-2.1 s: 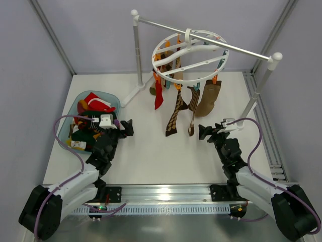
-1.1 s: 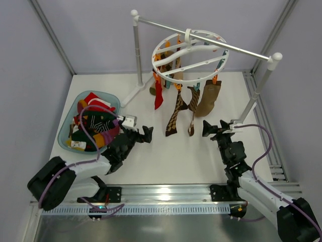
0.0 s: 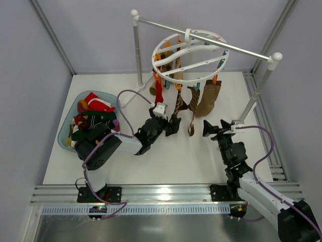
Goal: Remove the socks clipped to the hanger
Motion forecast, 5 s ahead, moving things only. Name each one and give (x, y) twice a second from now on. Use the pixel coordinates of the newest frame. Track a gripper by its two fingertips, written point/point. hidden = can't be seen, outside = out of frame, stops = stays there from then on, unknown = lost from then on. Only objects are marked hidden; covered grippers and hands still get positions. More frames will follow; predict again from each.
brown checkered sock: (176, 112) (175, 113) (175, 115) (170, 116) (169, 116) (169, 116) (169, 116) (169, 116) (168, 121) (166, 127) (153, 121)
brown striped sock: (193, 108) (193, 108) (192, 109) (191, 107) (191, 106) hidden (191, 106) (191, 106) (191, 105) (196, 103) (205, 100)
plain brown sock: (208, 98) (208, 99) (208, 99) (206, 100) (206, 101) (206, 100) (206, 100) (206, 100) (206, 99) (210, 96) (216, 91)
robot's left gripper: (166, 114)/(181, 118) (174, 116)/(174, 116) (172, 121)/(172, 121) (168, 122)/(168, 122) (165, 123)/(165, 123) (166, 124)/(166, 124) (166, 124)/(166, 124) (166, 124)/(166, 124) (166, 124)/(166, 124) (165, 124)/(165, 124) (150, 117)/(150, 117)
robot's right gripper: (205, 120)/(221, 119) (205, 120)/(221, 119) (199, 124)/(214, 120) (166, 122)/(182, 113) (159, 93)/(179, 87) (165, 93)/(184, 88) (168, 90)/(186, 86) (168, 87)/(180, 84) (175, 83)/(176, 83) (167, 86)/(186, 82) (174, 95)/(194, 92)

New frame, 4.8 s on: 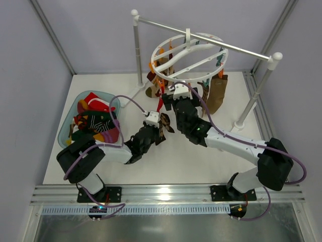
brown checkered sock: (164, 127) (137, 113) (108, 102) (103, 105) (105, 105) stops
red sock: (161, 97) (152, 97) (167, 100) (153, 95) (158, 97) (163, 99) (161, 99) (162, 98) (161, 98) (163, 100) (168, 103)
plain brown sock: (216, 94) (216, 87) (215, 94) (213, 93) (214, 93) (215, 93) (215, 93) (213, 94) (214, 94) (216, 90) (219, 84)
robot's left gripper: (161, 123)/(161, 123) (133, 109)/(133, 109) (103, 100)/(103, 100) (98, 111)/(98, 111) (91, 116)/(102, 104) (91, 117)/(104, 106) (108, 112)/(124, 106) (144, 98)/(159, 104) (157, 98)/(170, 104) (162, 100)/(169, 102) (170, 108)/(170, 108)
robot's right gripper: (171, 95)/(191, 91) (178, 98)/(199, 94) (180, 99)/(200, 95) (179, 100)/(199, 96) (179, 100)/(199, 96) (180, 101)/(200, 96) (183, 103)/(204, 98) (186, 106)/(206, 100) stops

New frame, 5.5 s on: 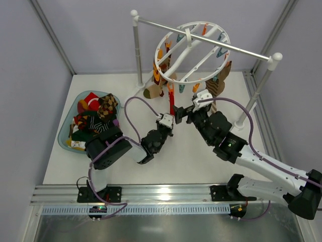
red sock: (172, 106) (170, 107) (170, 107) (169, 108) (157, 119) (141, 112) (121, 108) (104, 108) (98, 111) stops
brown striped sock: (214, 97) (208, 100) (210, 98) (206, 100) (210, 97) (208, 98) stops
plain brown sock: (221, 79) (218, 84) (220, 82) (216, 87) (219, 83) (218, 85) (216, 89) (215, 91) (218, 91) stops
robot's left gripper: (174, 117)/(174, 117) (171, 116)/(171, 116) (171, 117)/(171, 117) (173, 118)/(173, 118) (170, 118)/(170, 118) (147, 109)/(147, 109) (116, 100)/(116, 100) (95, 108)/(95, 108) (89, 115)/(99, 103) (92, 111)/(104, 100) (96, 109)/(110, 99)
robot's right gripper: (174, 105)/(193, 97) (157, 95)/(176, 87) (159, 93)/(178, 86) (168, 86)/(171, 86) (161, 89)/(180, 84) (166, 95)/(185, 89) (166, 97)/(185, 92) (166, 98)/(185, 92) (166, 99)/(185, 93) stops

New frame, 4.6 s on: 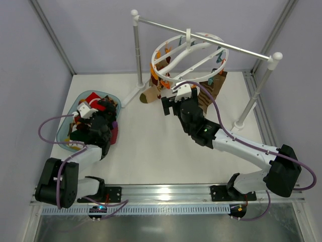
brown striped sock: (205, 100) (206, 100) (205, 100) (205, 100) (205, 100) (205, 100) (205, 100) (205, 100) (204, 101) (197, 104) (190, 106)
plain brown sock: (215, 89) (217, 90) (216, 89) (218, 91) (216, 89) (217, 90) (217, 90) (217, 90) (215, 90) (210, 94) (206, 99)
robot's left gripper: (94, 110)/(106, 99) (95, 109)/(109, 100) (95, 103)/(109, 93) (98, 115)/(111, 104) (100, 121)/(114, 111) (107, 119)/(122, 112) (156, 116)/(173, 121) (196, 105)/(211, 114) (199, 100)/(211, 105) (196, 108)/(196, 108) (191, 106)/(191, 106)
robot's right gripper: (166, 99)/(186, 93) (168, 99)/(188, 93) (169, 100)/(189, 94) (171, 100)/(191, 95) (172, 100)/(191, 95) (176, 101)/(196, 96) (204, 102)/(225, 102) (218, 105)/(238, 108) (215, 106)/(235, 108) (212, 106)/(232, 106) (190, 86)/(211, 84)

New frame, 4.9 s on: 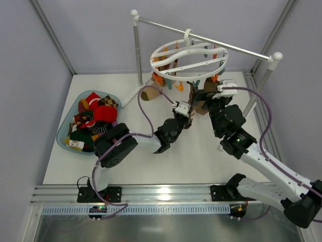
brown striped sock: (191, 106) (188, 106) (188, 108) (188, 109) (179, 108) (141, 105) (101, 108) (92, 109) (95, 110) (97, 111) (100, 112)
robot's left gripper: (192, 106)/(192, 106) (190, 105)/(190, 105) (190, 108)/(190, 108) (190, 108)/(190, 108) (180, 104)/(180, 104) (129, 99)/(129, 99) (92, 99)/(92, 99) (91, 108)/(91, 108) (87, 117)/(98, 104) (91, 114)/(104, 101) (102, 115)/(118, 105)
robot's right gripper: (195, 87)/(216, 86) (188, 78)/(209, 75) (188, 78)/(206, 75) (194, 77)/(196, 76) (188, 78)/(207, 74) (191, 78)/(212, 75) (190, 79)/(212, 75) (191, 80)/(212, 76) (191, 80)/(213, 76) (191, 80)/(213, 76) (196, 83)/(217, 80)

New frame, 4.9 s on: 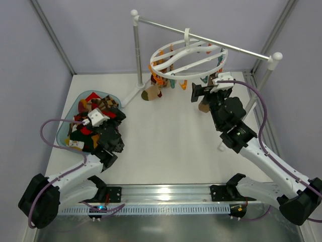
white round clip hanger: (189, 59) (189, 59) (189, 59) (189, 59) (190, 59) (189, 60) (187, 60) (186, 60) (184, 60) (182, 60) (182, 59)
plain brown sock: (209, 94) (210, 94) (210, 94) (210, 93) (207, 92) (198, 99) (190, 103) (187, 103) (183, 105) (176, 109) (164, 107)
tan sock with green toe: (154, 85) (154, 85) (154, 85) (154, 85) (154, 86) (154, 86) (155, 86) (157, 84) (160, 83) (164, 79) (172, 75)
robot's left gripper: (99, 116)/(114, 105) (133, 106)/(151, 106) (154, 104)/(171, 109) (160, 104)/(176, 110) (169, 108)/(185, 117) (174, 108)/(190, 118) (178, 112)/(194, 123) (181, 109)/(196, 119) (176, 103)/(189, 107) (174, 105)/(174, 105) (162, 106)/(162, 106)
robot's right gripper: (194, 83)/(216, 79) (204, 83)/(226, 82) (218, 82)/(239, 84) (217, 85)/(224, 85) (213, 84)/(214, 84) (200, 90)/(200, 90) (192, 93)/(192, 93) (183, 97)/(183, 97) (180, 100)/(180, 100) (176, 106)/(194, 95) (178, 107)/(196, 96)

